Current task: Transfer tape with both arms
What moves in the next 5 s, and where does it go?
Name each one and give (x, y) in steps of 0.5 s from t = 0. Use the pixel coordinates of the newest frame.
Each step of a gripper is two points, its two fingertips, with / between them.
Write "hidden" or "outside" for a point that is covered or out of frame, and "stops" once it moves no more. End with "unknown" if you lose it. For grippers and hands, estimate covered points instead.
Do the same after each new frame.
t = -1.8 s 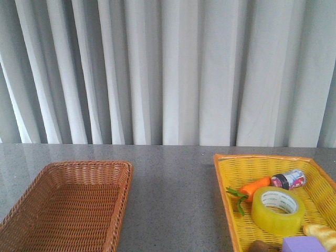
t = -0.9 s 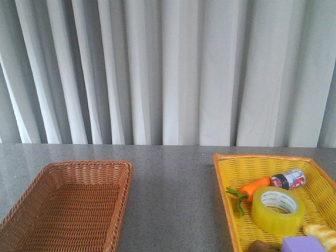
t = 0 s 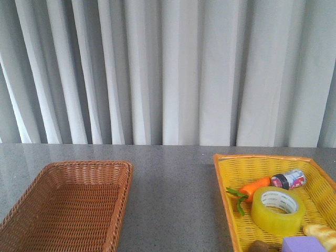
yellow tape roll: (278, 211) (278, 211) (278, 211) (278, 211) (278, 211) (278, 211) (278, 211) (278, 211) (278, 211) (278, 211) (282, 202)
robot's left gripper: outside outside outside outside outside outside (52, 247)/outside stops
robot's right gripper: outside outside outside outside outside outside outside (296, 193)/(325, 194) (288, 202)/(311, 204) (290, 208)/(305, 210) (295, 207)/(304, 208)

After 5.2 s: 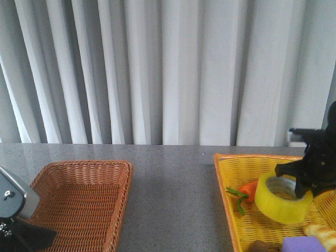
yellow tape roll: (284, 198) (273, 153) (176, 179) (165, 218) (163, 232) stops
robot's left gripper: (53, 247)/outside (53, 247)/outside (53, 247)/outside (53, 247)/outside (53, 247)/outside (53, 247)/outside (53, 247)/outside (53, 247)/outside (58, 237)/outside (112, 194)/(133, 211) (146, 195)/(160, 209)
robot's right gripper: (300, 192)/(309, 193) (287, 145)/(296, 145) (190, 167)/(198, 164) (174, 211)/(180, 207) (175, 224)/(182, 219) (172, 208)/(187, 199) (203, 174)/(223, 164) (294, 247)/(318, 231) outside stops

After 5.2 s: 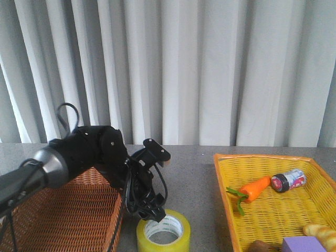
yellow tape roll: (163, 234) (163, 234) (163, 233) (160, 217) (135, 185) (95, 170) (85, 198) (75, 225) stops
robot's left gripper: (147, 201)/(160, 215) (150, 216)/(161, 229) (156, 223)/(161, 229) (152, 201)/(157, 206) (122, 155)/(129, 161) (65, 150)/(74, 154) (53, 199)/(61, 202) (54, 206)/(70, 212) (25, 153)/(51, 160) outside outside

